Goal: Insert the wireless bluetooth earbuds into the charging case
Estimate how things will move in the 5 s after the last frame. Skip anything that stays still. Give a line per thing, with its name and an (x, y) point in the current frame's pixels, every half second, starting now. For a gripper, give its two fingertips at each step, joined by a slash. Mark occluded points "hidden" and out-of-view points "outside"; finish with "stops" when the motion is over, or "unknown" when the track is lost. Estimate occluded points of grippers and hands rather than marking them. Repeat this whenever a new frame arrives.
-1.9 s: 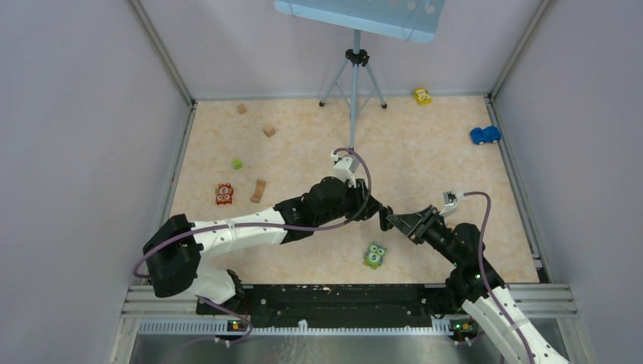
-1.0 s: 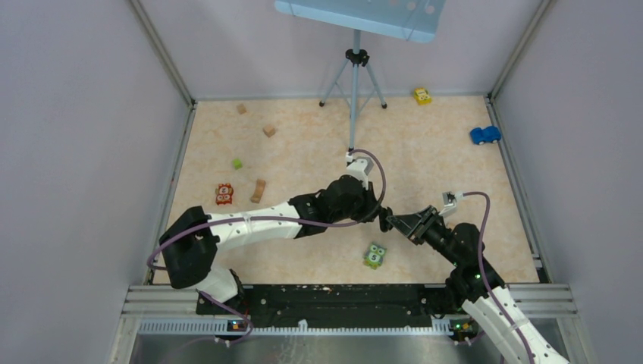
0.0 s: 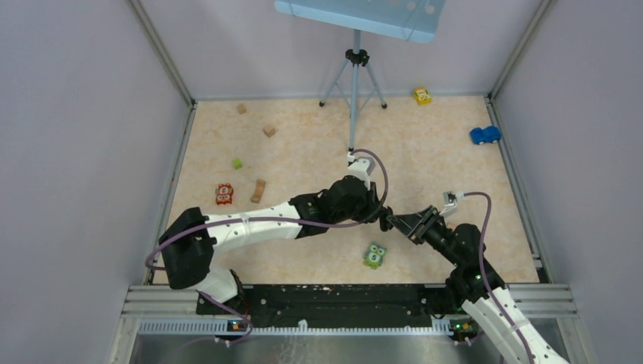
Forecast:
black charging case: (386, 219) (383, 207) (380, 186) (387, 185) (396, 188) stops
robot's left gripper: (379, 208)/(384, 209) (351, 182)/(362, 184) (295, 186)/(307, 185) (292, 189)/(305, 188) (296, 191)/(310, 190) (298, 193)/(313, 192) stops
robot's right gripper: (388, 216)/(389, 218) (386, 217)/(388, 219) (382, 179)/(384, 181) (388, 181)/(390, 184) (400, 182)/(408, 189) (425, 173)/(440, 179) (407, 189)/(409, 190) (401, 187)/(401, 188) (389, 183)/(405, 186) (384, 194)/(400, 191) (392, 193)/(401, 191)

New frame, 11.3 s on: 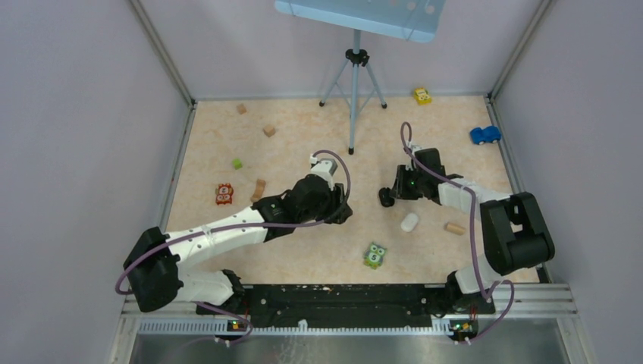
robot's left gripper: (338, 210)/(351, 212) (340, 211)/(353, 213) (342, 212)/(355, 215) (343, 211)/(356, 214) (348, 211)/(364, 213) (352, 208)/(371, 205) (362, 212)/(377, 207) (370, 205)/(382, 201) (371, 203)/(380, 200) stops

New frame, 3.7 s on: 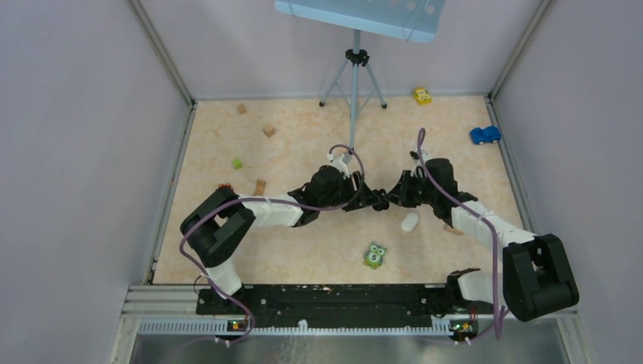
robot's right gripper: (385, 197)/(386, 197) (385, 197)/(386, 197) (385, 198)/(386, 198) (385, 198)/(386, 198) (388, 185)/(404, 185) (386, 194)/(395, 187) (387, 199)/(388, 194) (387, 200)/(385, 197) (382, 202)/(380, 199) stops

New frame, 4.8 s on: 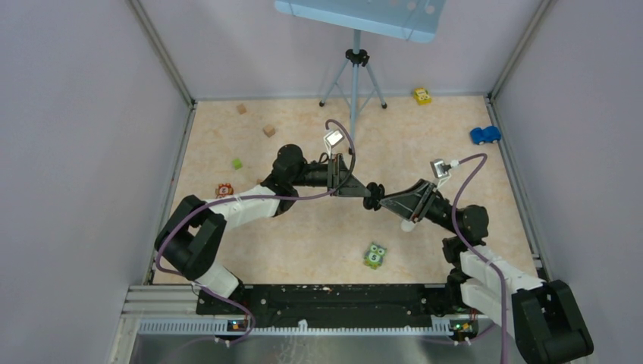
robot's left gripper: (371, 193)/(371, 193) (371, 194)/(371, 193) (371, 196)/(372, 196) (367, 194)/(373, 197) (361, 192)/(368, 202) (367, 198)/(372, 205) (369, 198)/(373, 204) (370, 197)/(374, 200) (372, 196)/(375, 198) (370, 193)/(377, 197) (343, 178)/(354, 189)

